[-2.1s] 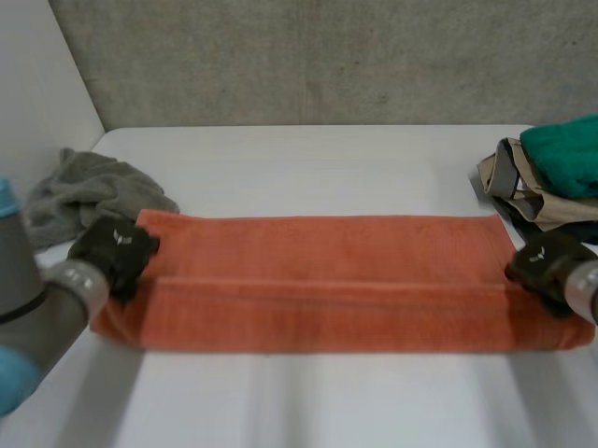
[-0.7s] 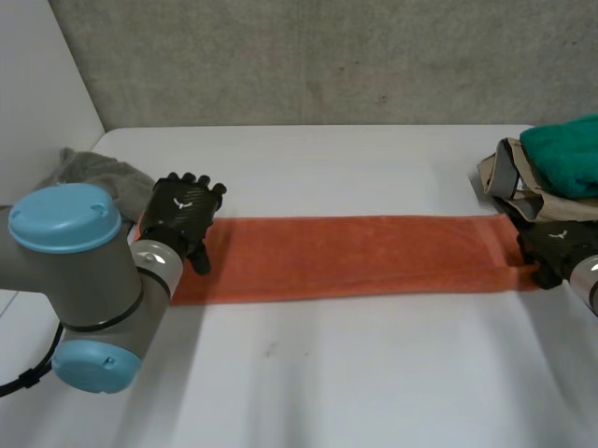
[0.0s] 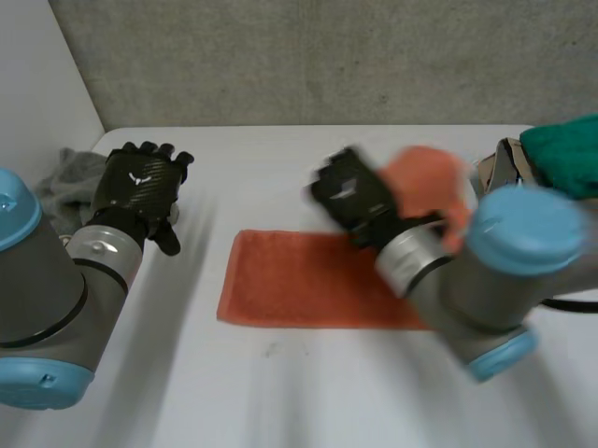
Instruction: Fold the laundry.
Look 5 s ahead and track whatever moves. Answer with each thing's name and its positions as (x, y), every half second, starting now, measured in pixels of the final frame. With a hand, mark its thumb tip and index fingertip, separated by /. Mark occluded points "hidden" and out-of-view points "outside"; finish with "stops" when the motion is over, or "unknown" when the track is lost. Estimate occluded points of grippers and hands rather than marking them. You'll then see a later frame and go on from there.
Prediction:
orange towel: (355, 259) (320, 275) (314, 273) (300, 281) (301, 281) (300, 281) (324, 247) (348, 212) (452, 183) (575, 154) (573, 154)
left robot hand: (174, 251)/(190, 158) (202, 250)/(222, 156) (211, 252)/(233, 155) (211, 240)/(223, 143) (277, 305)/(291, 220) (266, 251)/(296, 156) (272, 249)/(308, 153) (278, 247)/(319, 150) (296, 256)/(342, 156) (316, 268)/(368, 163) (327, 270)/(385, 159)
right robot hand: (360, 243)/(313, 191) (356, 283)/(305, 206) (338, 279)/(294, 224) (318, 286)/(273, 200) (336, 299)/(311, 221) (355, 301)/(315, 218) (364, 259)/(330, 191) (374, 216)/(345, 164) outside outside outside

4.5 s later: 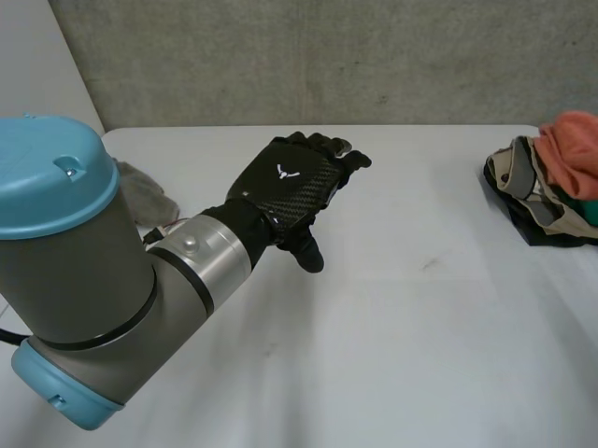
gray towel: (95, 201) (95, 201) (95, 201) (96, 201) (102, 201) (181, 232) (275, 280) (278, 261) (294, 215) (307, 218) (320, 235)
left robot hand: (316, 268)/(368, 163) (327, 270)/(385, 159) (299, 242)/(349, 125) (138, 146)/(141, 43) (97, 220)/(109, 177) (197, 227)/(220, 174) (268, 273)/(302, 195) (167, 231)/(189, 162) (129, 172)/(147, 130) (149, 216)/(172, 165) (184, 285)/(215, 218)
right robot hand: outside outside outside (513, 166)/(491, 58) (440, 295)/(398, 208) (461, 284)/(430, 194) (459, 284)/(433, 191) (441, 271)/(410, 187) (461, 162)/(432, 100) (459, 207)/(428, 143) (452, 291)/(418, 218)

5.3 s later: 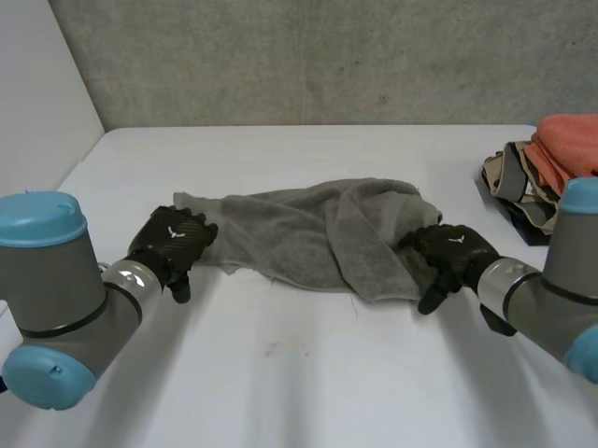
gray towel: (322, 238) (316, 235) (320, 191) (341, 233) (306, 218) (292, 147) (305, 204) (321, 228) (327, 231) (324, 225) (321, 222)
left robot hand: (182, 299)/(214, 230) (196, 298)/(220, 223) (237, 281)/(246, 233) (168, 200)/(174, 172) (164, 154)/(177, 122) (154, 141)/(167, 101) (165, 237)/(179, 193) (153, 253)/(168, 206) (159, 235)/(170, 181) (162, 219)/(171, 169) (152, 235)/(165, 189)
right robot hand: (423, 310)/(400, 244) (411, 226)/(392, 191) (400, 96)/(367, 51) (475, 151)/(453, 114) (451, 136)/(431, 98) (459, 112)/(439, 68) (457, 243)/(434, 203) (472, 278)/(451, 229) (484, 292)/(461, 239) (485, 297)/(463, 251) (494, 275)/(474, 240)

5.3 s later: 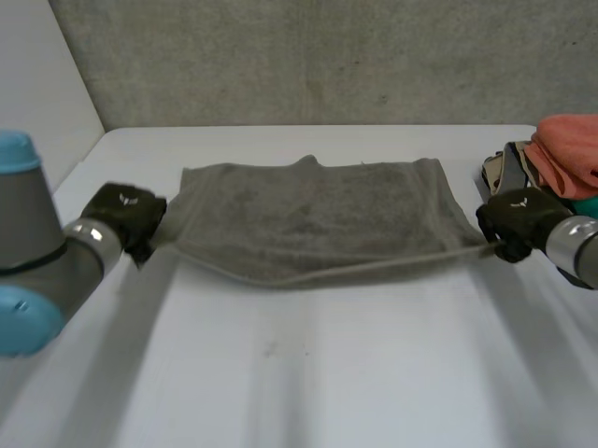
gray towel: (320, 222) (332, 300) (336, 252) (336, 260) (381, 272) (356, 276) (320, 275) (320, 275) (327, 277) (317, 285) (295, 295)
left robot hand: (145, 257)/(163, 210) (127, 337)/(144, 303) (172, 205)/(183, 177) (194, 256)/(217, 189) (198, 272)/(226, 186) (181, 268)/(207, 177) (184, 269)/(211, 175) (269, 298)/(303, 216) (245, 287)/(267, 205) (210, 265)/(223, 176) (229, 256)/(244, 159)
right robot hand: (503, 255)/(483, 226) (560, 322)/(528, 290) (498, 212)/(479, 184) (509, 282)/(485, 231) outside (292, 308)/(239, 261) (350, 323)/(303, 257) (414, 343)/(371, 265) (430, 322)/(394, 264) (358, 311)/(331, 274) (289, 310)/(262, 257)

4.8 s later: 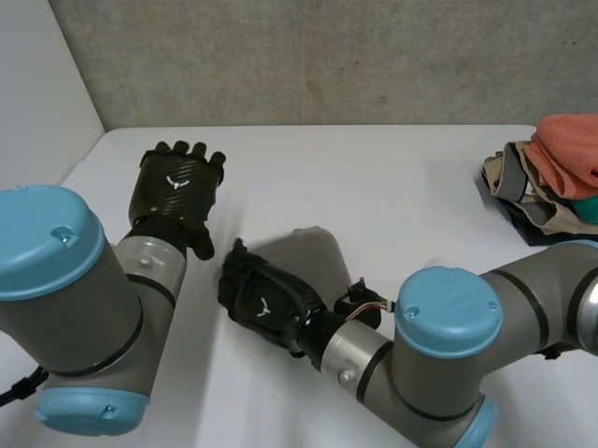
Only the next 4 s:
gray towel: (295, 294) (293, 297) (299, 296) (305, 295) (304, 295) (301, 289) (304, 259) (453, 51) (575, 114)
left robot hand: (206, 255)/(221, 157) (265, 257)/(278, 162) (264, 291)/(277, 203) (262, 326)/(276, 243) (288, 292)/(323, 201) (305, 276)/(353, 182) (295, 264)/(343, 174) (294, 222)/(339, 119) (323, 235)/(377, 128)
right robot hand: (245, 322)/(222, 294) (356, 292)/(320, 203) (358, 306)/(323, 223) (359, 319)/(326, 244) (357, 344)/(313, 268) (345, 334)/(309, 279) (344, 289)/(307, 248) (495, 70)/(477, 33) outside

